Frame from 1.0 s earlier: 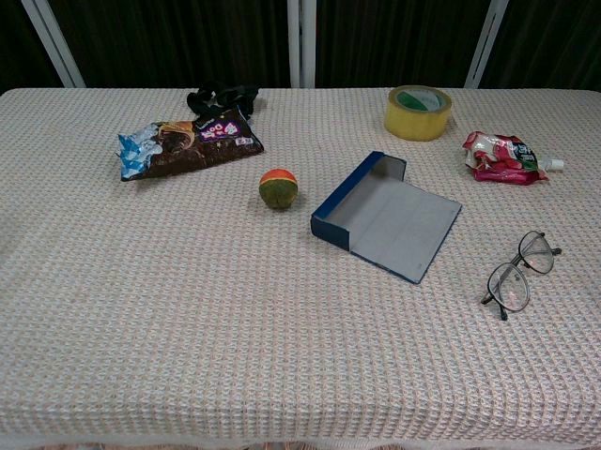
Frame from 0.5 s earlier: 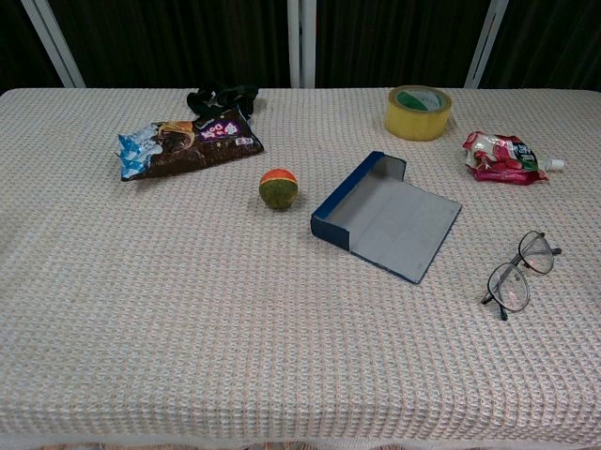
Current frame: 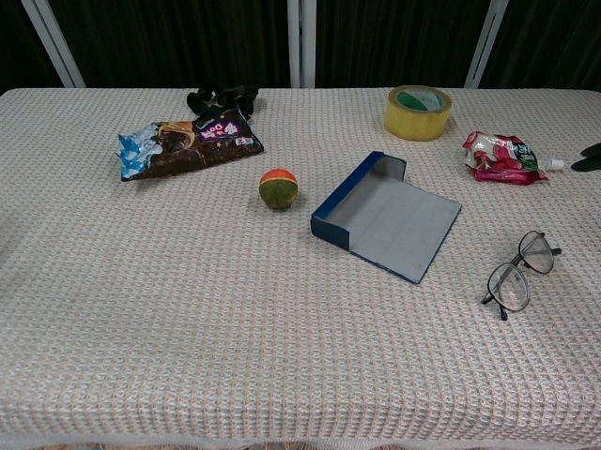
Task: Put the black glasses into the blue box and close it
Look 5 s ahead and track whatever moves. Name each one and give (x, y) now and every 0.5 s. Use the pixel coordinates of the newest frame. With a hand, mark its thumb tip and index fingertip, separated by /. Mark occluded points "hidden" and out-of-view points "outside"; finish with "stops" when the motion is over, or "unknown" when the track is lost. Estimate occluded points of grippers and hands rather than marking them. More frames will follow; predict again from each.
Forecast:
black glasses: (520, 273) (520, 273) (520, 273) (519, 273) (516, 270) (502, 259) (444, 224) (396, 205) (378, 201) (371, 203) (368, 204)
robot hand: (599, 251)/(580, 190) (561, 285)/(473, 222) (535, 280)/(487, 246) (523, 271)/(501, 254) (517, 263)/(509, 258) (507, 250)/(501, 247) (451, 219)/(446, 215) (401, 200)/(396, 196) (385, 194)/(370, 179) (384, 189)/(341, 147) (425, 213)/(360, 150)

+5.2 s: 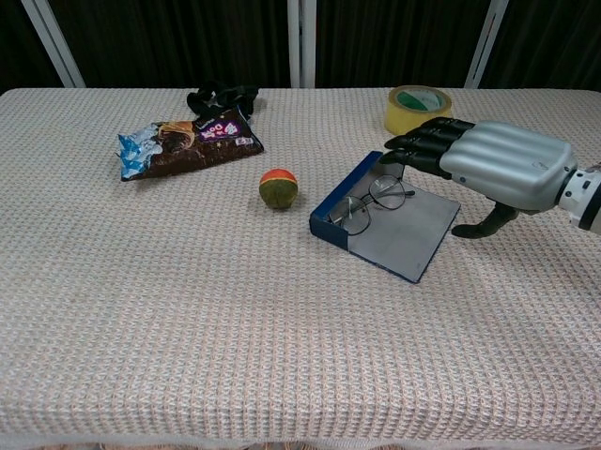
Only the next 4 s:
black glasses: (368, 204) (365, 203) (358, 200) (342, 194) (360, 204) (417, 217) (424, 227) (420, 230) hidden
blue box: (384, 216) (381, 214) (372, 210) (349, 198) (362, 206) (424, 218) (427, 225) (416, 226) (413, 223)
robot hand: (453, 231)/(380, 160) (450, 244)/(376, 176) (427, 238)/(363, 181) (395, 217)/(357, 189) (401, 210)/(391, 205) (471, 201)/(463, 201) (456, 202)/(443, 192) (432, 204)/(403, 163) (425, 204)/(375, 122)

